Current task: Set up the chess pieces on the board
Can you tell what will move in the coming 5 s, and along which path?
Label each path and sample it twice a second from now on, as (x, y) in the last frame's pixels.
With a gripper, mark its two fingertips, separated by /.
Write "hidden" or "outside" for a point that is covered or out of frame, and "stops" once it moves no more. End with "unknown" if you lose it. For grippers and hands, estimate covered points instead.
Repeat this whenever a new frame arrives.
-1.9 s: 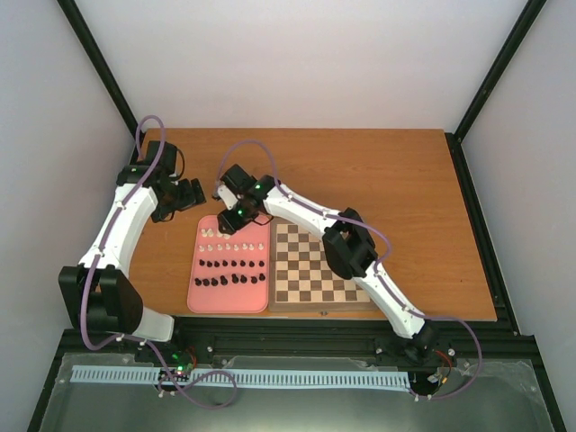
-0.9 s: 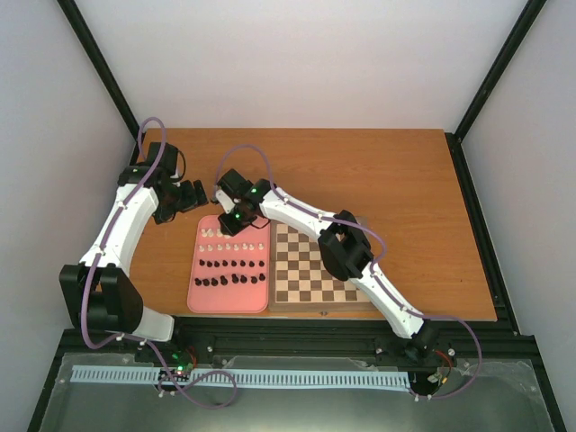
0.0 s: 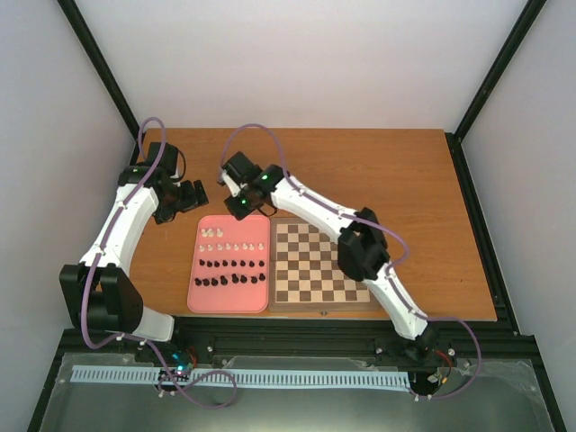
robot's left gripper: (172, 214)/(203, 201) (174, 215)/(205, 201) (175, 215)/(206, 202) (176, 216)/(207, 202) (176, 216)/(207, 202) (176, 216)/(207, 202) (176, 216)/(207, 202) (176, 216)/(207, 202) (176, 216)/(207, 202) (176, 216)/(207, 202) (184, 216)/(208, 206)
robot's right gripper: (235, 210)/(237, 208) (302, 213)/(305, 212) (310, 223)/(312, 222) (311, 223)/(314, 222) (311, 223)/(314, 222) (309, 225)/(315, 223) (310, 225)/(316, 222) (308, 224)/(318, 220) (303, 219)/(314, 214) (304, 218)/(319, 210) (273, 199)/(289, 191)

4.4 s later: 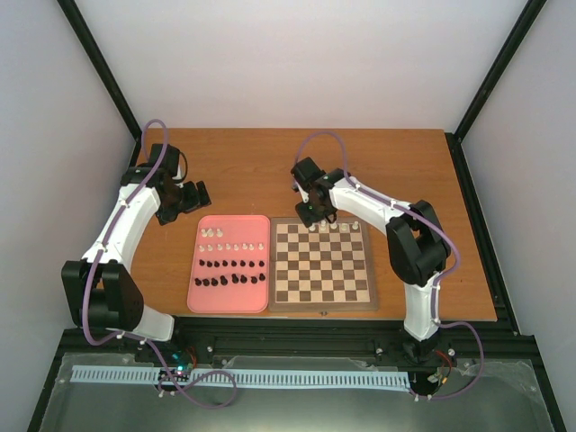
white chess bishop: (220, 233) (220, 233) (220, 233) (220, 233) (220, 233) (220, 233) (220, 233) (220, 232) (246, 221) (285, 219) (299, 229)
robot's left gripper: (176, 216)/(207, 202) (181, 216)/(208, 204) (213, 223)/(230, 221) (216, 230)/(232, 228) (217, 228)/(233, 226) (215, 228)/(229, 227) (217, 230)/(224, 229) (219, 230)/(222, 230) (237, 214)/(240, 214) (293, 222)/(296, 223) (301, 224)/(305, 225)
robot's right gripper: (305, 220)/(320, 212) (275, 199)/(291, 191) (301, 186)/(318, 180) (326, 189)/(345, 185) (331, 193)/(350, 189) (331, 194)/(349, 190) (331, 196)/(349, 192) (331, 197)/(350, 193) (335, 195)/(354, 192) (363, 193)/(382, 193) (370, 196)/(390, 197)

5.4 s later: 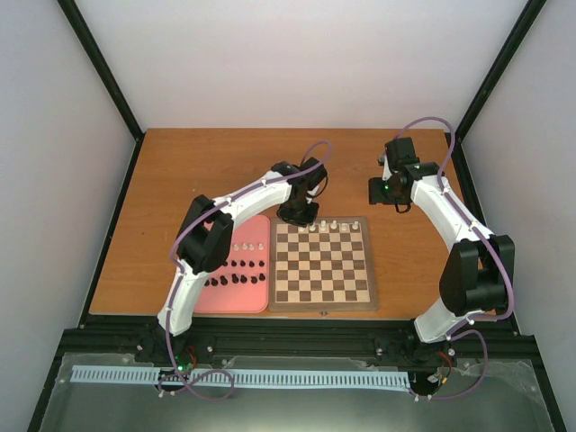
robot's left gripper: (301, 226)/(305, 227) (300, 227)/(305, 228) (299, 225)/(309, 227) (294, 223)/(306, 226) (281, 216)/(294, 217) (282, 228)/(294, 230) (283, 230)/(295, 231) (288, 226)/(300, 228) (284, 225)/(300, 227) (253, 206)/(270, 206) (202, 214)/(216, 211)

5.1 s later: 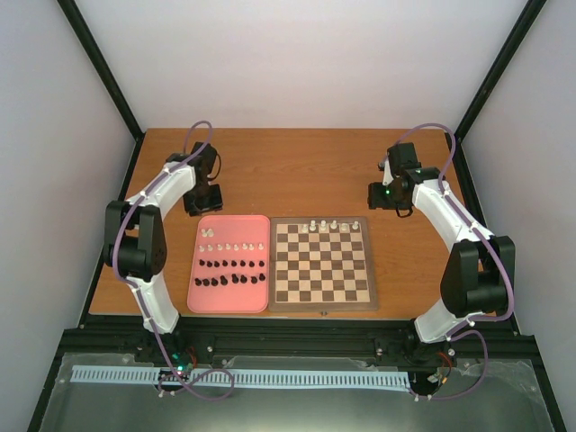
white chess knight: (211, 233) (211, 233) (211, 233) (211, 233) (211, 233) (212, 232) (254, 222) (279, 220) (287, 226) (291, 228) (292, 228)
robot's left gripper: (202, 214)/(216, 211) (205, 223)/(216, 221) (206, 228)/(216, 226) (206, 230)/(215, 229) (208, 231)/(214, 231) (211, 231)/(213, 231) (248, 217)/(250, 217) (281, 225)/(283, 225) (291, 221)/(292, 222) (292, 224)/(294, 224) (293, 227)/(294, 227)
robot's right gripper: (369, 202)/(389, 203) (369, 202)/(389, 203) (370, 204)/(389, 205) (370, 205)/(389, 207) (370, 205)/(389, 207) (370, 207)/(389, 208) (370, 207)/(390, 208) (367, 205)/(399, 208) stops

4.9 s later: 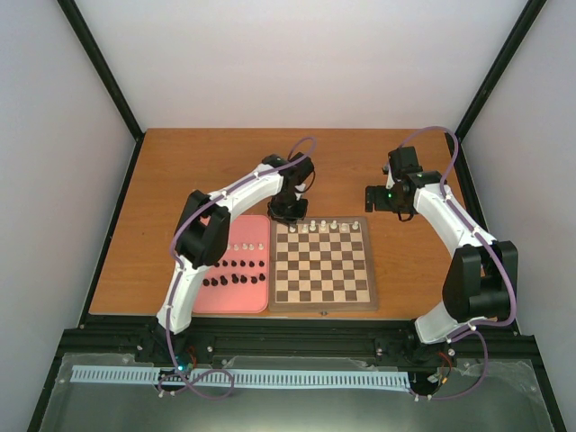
white chess rook: hidden hidden hidden hidden (203, 235) (203, 235) (203, 235) (204, 234) (209, 229) (239, 223) (271, 223)
robot's left gripper: (293, 227)/(294, 227) (290, 225)/(297, 226) (286, 215)/(302, 218) (229, 197)/(255, 197) (195, 222)/(218, 218) (196, 229)/(212, 225) (198, 234)/(210, 231) (202, 234)/(207, 233) (205, 233)/(207, 233) (245, 217)/(247, 217) (276, 224)/(279, 224)

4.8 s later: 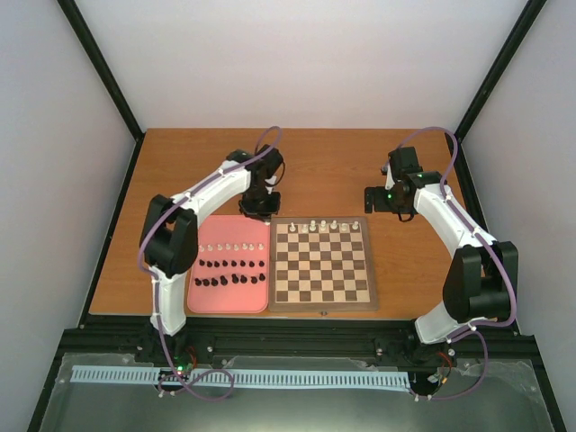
white chess rook: (267, 221) (275, 224) (279, 226) stops
robot's left gripper: (267, 221)/(269, 221) (279, 224)/(281, 224) (279, 226)/(282, 226) (281, 228)/(284, 229) (280, 226)/(288, 227) (270, 215)/(283, 216) (214, 225)/(228, 223) (196, 241)/(202, 238) (199, 247)/(205, 245) stops

